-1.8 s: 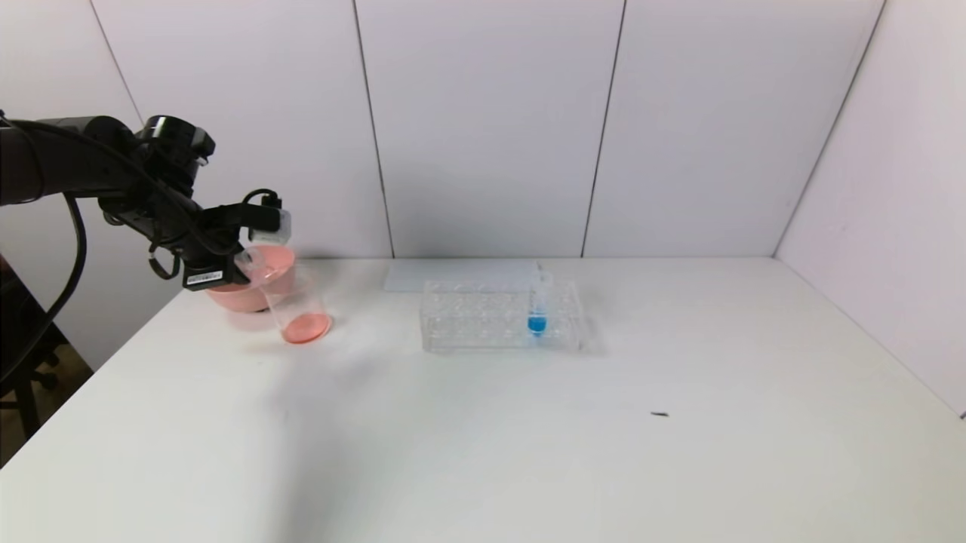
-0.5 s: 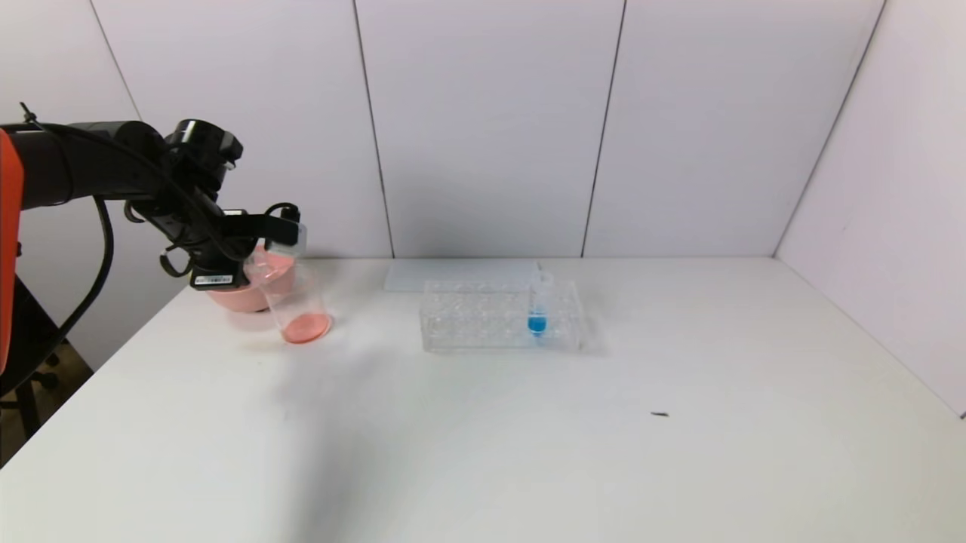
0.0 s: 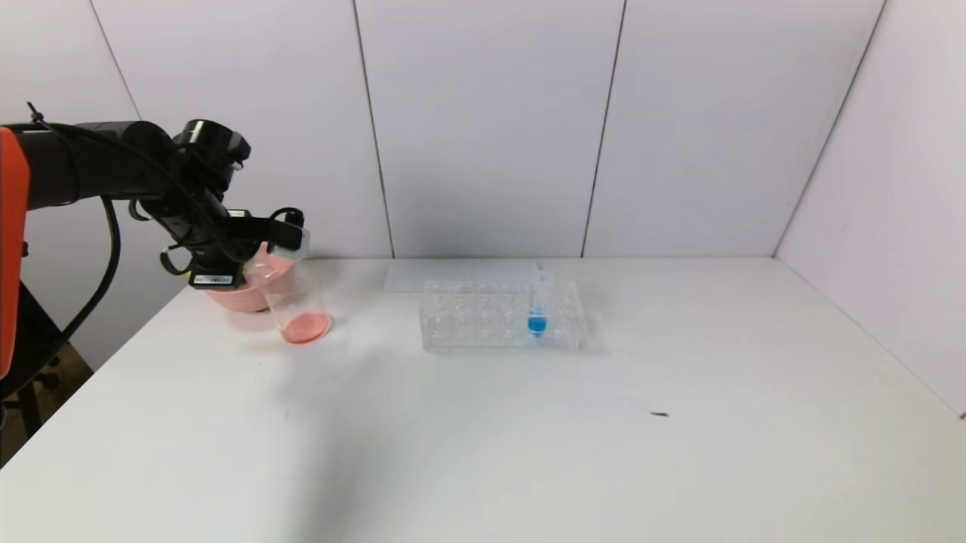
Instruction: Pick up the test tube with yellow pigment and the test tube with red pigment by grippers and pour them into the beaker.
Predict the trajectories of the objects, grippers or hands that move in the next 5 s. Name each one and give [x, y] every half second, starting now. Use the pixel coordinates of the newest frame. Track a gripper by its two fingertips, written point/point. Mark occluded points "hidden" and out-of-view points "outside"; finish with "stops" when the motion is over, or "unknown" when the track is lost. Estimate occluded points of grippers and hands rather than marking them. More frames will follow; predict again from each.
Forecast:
clear test tube with yellow pigment: [226, 264] [230, 264] [235, 265] [237, 265] [236, 265] [236, 265] [238, 264] [239, 263] [240, 258] [239, 250] [242, 242]
robot's left gripper: [245, 264]/[243, 278] [246, 263]/[243, 277] [254, 260]/[251, 274] [257, 263]/[254, 277] [255, 263]/[252, 277] [250, 263]/[246, 277] [250, 261]/[246, 275] [254, 260]/[249, 274] [253, 257]/[249, 272] [240, 247]/[240, 262] [256, 239]/[261, 253]

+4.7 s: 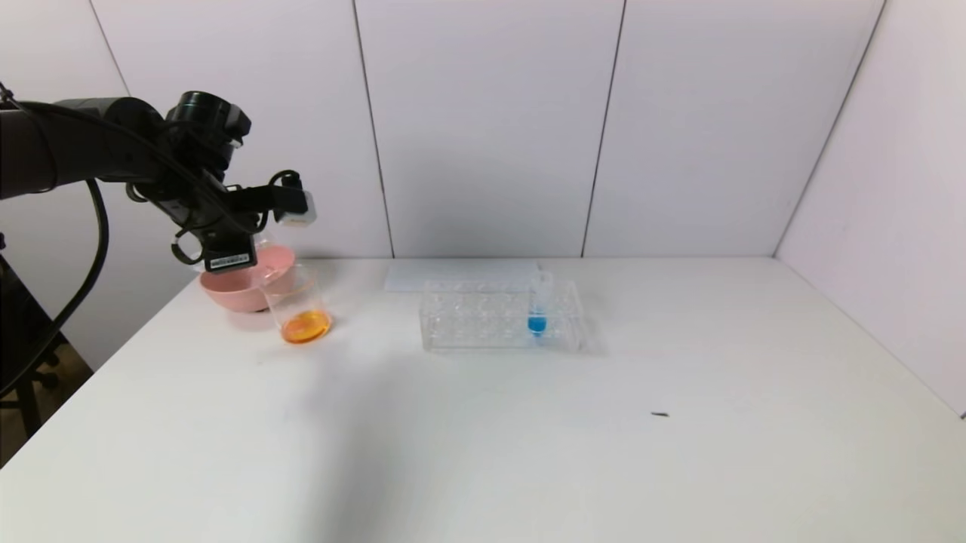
clear test tube with yellow pigment: [239, 246] [244, 239] [250, 232] [246, 222] [250, 211] [250, 215] [247, 220] [238, 223] [233, 226] [236, 233] [240, 244]
robot's left gripper: [246, 244]/[249, 258] [261, 234]/[267, 248] [270, 221]/[279, 231] [255, 207]/[267, 213] [253, 192]/[266, 196] [251, 196]/[264, 199] [246, 204]/[259, 206] [234, 202]/[247, 204] [229, 208]/[242, 209] [231, 217]/[244, 218] [238, 230]/[250, 230]

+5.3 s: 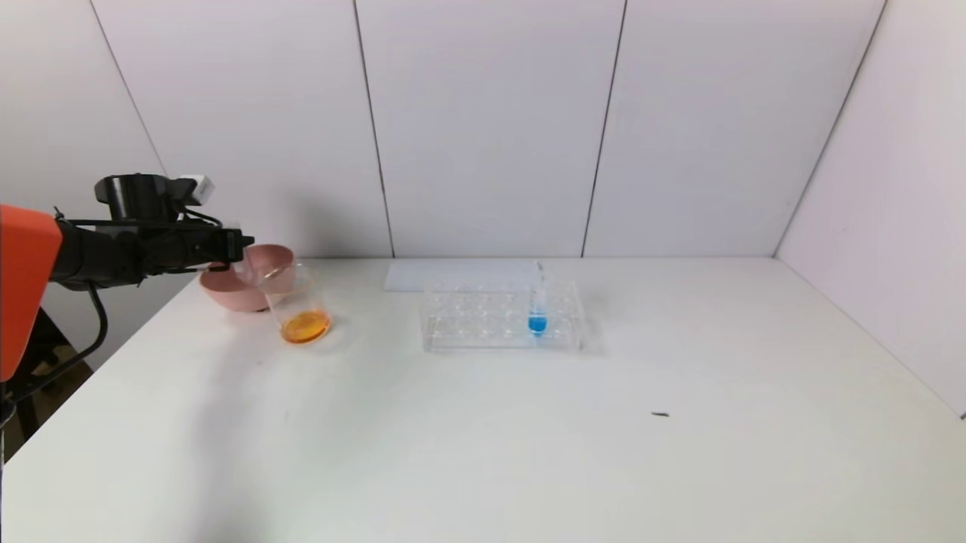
robot's left gripper: [238, 238]/[250, 238] [235, 244]/[248, 244] [221, 243]/[259, 244] [213, 239]/[262, 240] [203, 227]/[255, 229] [193, 214]/[249, 217] [175, 201]/[238, 204] [120, 168]/[197, 175] [36, 144]/[130, 157] outside outside

